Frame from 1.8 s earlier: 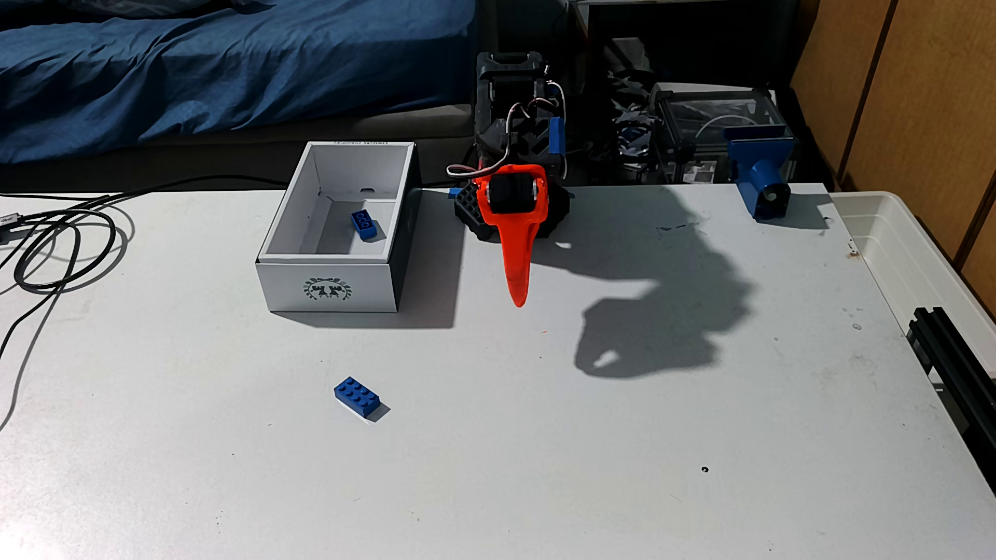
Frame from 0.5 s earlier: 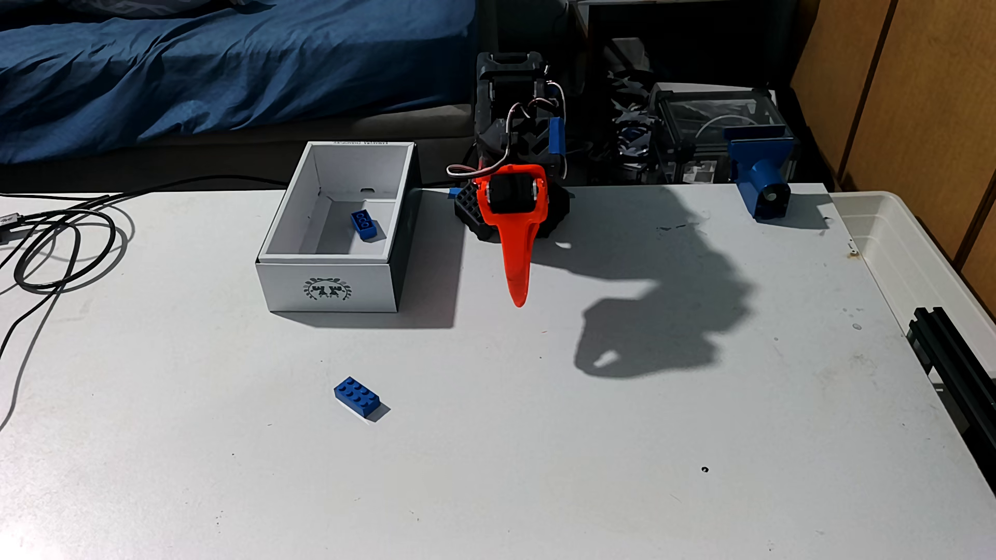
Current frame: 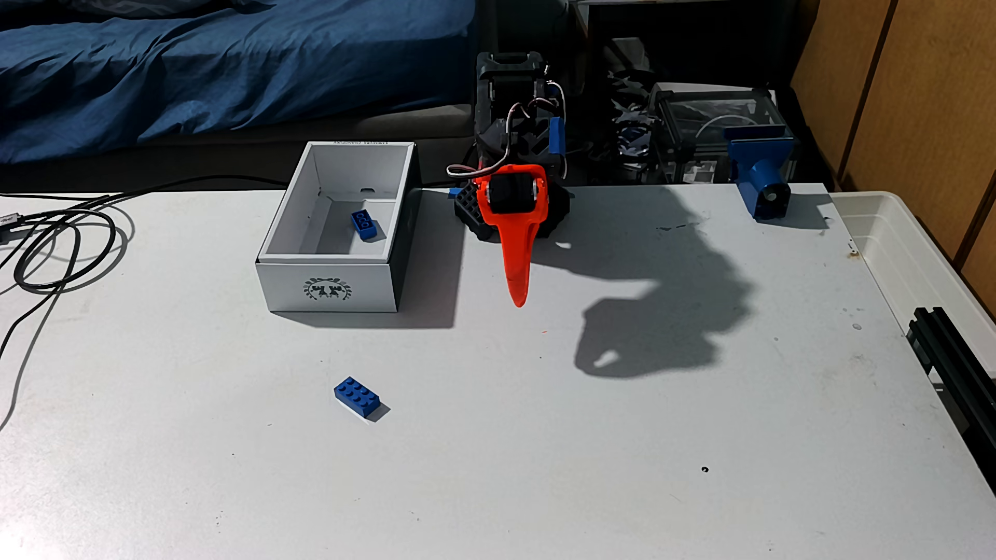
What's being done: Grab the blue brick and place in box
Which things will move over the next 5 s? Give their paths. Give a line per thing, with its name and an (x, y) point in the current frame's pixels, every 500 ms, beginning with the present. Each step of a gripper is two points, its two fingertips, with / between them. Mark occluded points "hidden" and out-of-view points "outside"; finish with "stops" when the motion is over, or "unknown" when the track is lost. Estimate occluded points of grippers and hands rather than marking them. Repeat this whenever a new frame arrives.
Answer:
gripper: (520, 307)/(520, 307) (520, 307)/(520, 307) (520, 306)/(520, 306) (428, 243)/(428, 243) (355, 238)/(355, 238) (357, 312)/(357, 312) (356, 330)/(322, 345) (363, 364)/(311, 389) (394, 384)/(343, 413) (396, 401)/(345, 430) (377, 399)/(326, 428)

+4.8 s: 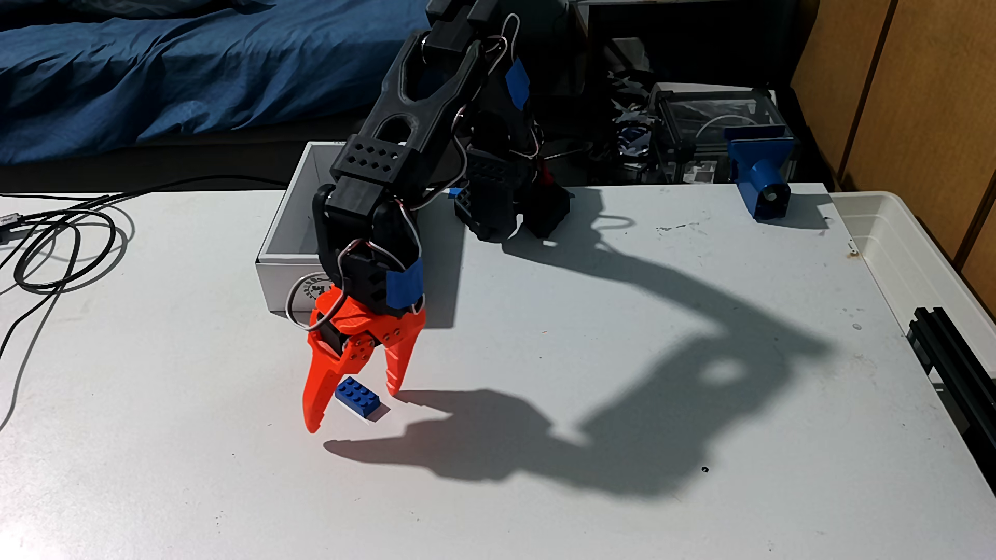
blue toy brick: (356, 397) (358, 397) (359, 397) (352, 379) (335, 336) (321, 290) (322, 228) (335, 212) (358, 250) stops
gripper: (386, 402)/(335, 431) (372, 397)/(321, 425) (372, 397)/(345, 412) (371, 397)/(359, 403) (368, 389)/(360, 394) (312, 286)/(303, 291) (309, 215)/(301, 219) (335, 213)/(328, 217) (353, 218)/(343, 225) (349, 203)/(335, 210) (362, 168)/(362, 168)

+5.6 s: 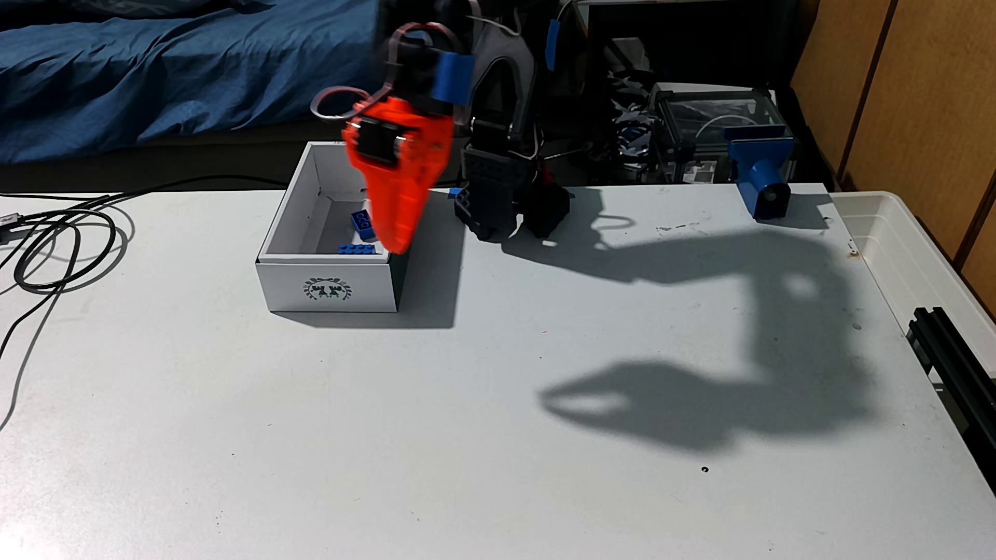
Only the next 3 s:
gripper: (395, 258)/(394, 258) (559, 209)/(559, 208) (547, 226)/(546, 226) (536, 250)/(535, 248) (526, 288)/(525, 287) (516, 307)/(516, 307) (516, 307)/(516, 307)

